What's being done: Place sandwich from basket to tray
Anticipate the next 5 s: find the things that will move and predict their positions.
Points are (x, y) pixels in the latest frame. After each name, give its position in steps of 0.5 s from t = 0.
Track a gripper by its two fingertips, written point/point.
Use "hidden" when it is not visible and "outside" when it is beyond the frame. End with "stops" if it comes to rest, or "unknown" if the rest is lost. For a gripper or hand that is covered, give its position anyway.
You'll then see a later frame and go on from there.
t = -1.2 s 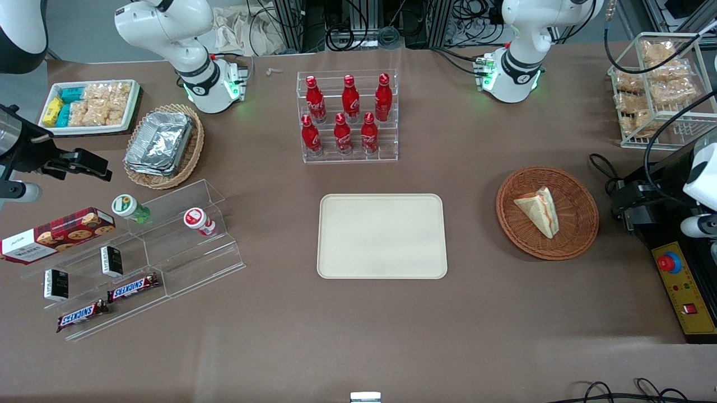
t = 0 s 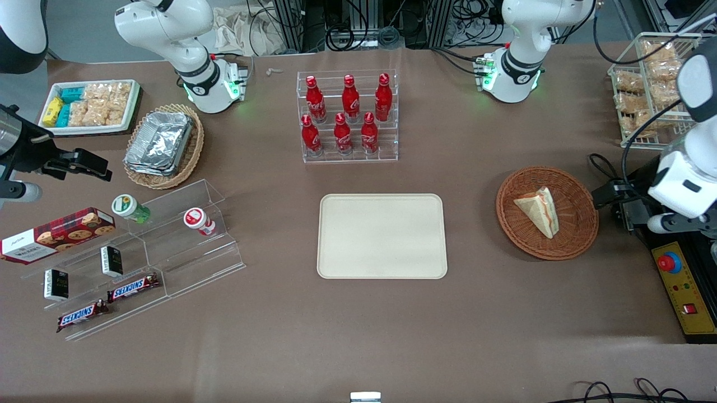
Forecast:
triangular wrapped sandwich: (540, 210) (540, 210) (540, 210) (540, 210) (540, 210) (542, 210) (554, 209) (567, 208) (552, 212) (516, 220) (478, 231)
gripper: (596, 206)/(639, 201) (568, 207)/(603, 197) (547, 207)/(577, 194) (534, 213)/(562, 199) (529, 211)/(555, 198) (527, 208)/(552, 195) (537, 207)/(546, 202) (561, 203)/(566, 200) (552, 199)/(558, 197) (516, 212)/(522, 210) (479, 215)/(485, 214)

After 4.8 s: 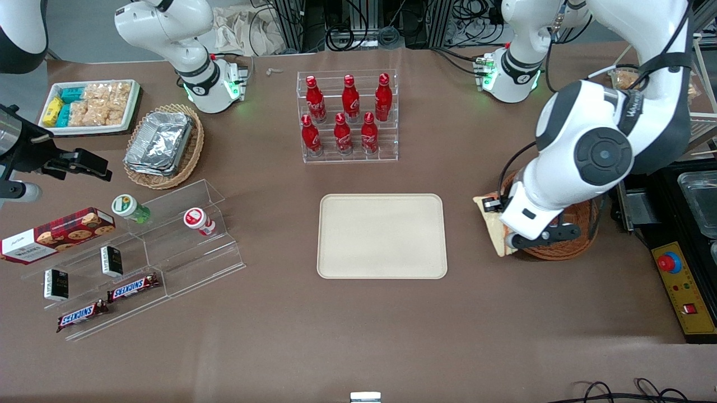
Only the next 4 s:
triangular wrapped sandwich: (499, 224) (462, 236) hidden hidden hidden hidden (429, 238) stops
gripper: (497, 210)/(503, 209) (452, 222)/(458, 222) (430, 227)/(436, 227) (428, 230)/(433, 229) (422, 229)/(440, 228) (431, 227)/(465, 223) (478, 223)/(514, 215) (540, 213)/(582, 213) (576, 212)/(624, 212)

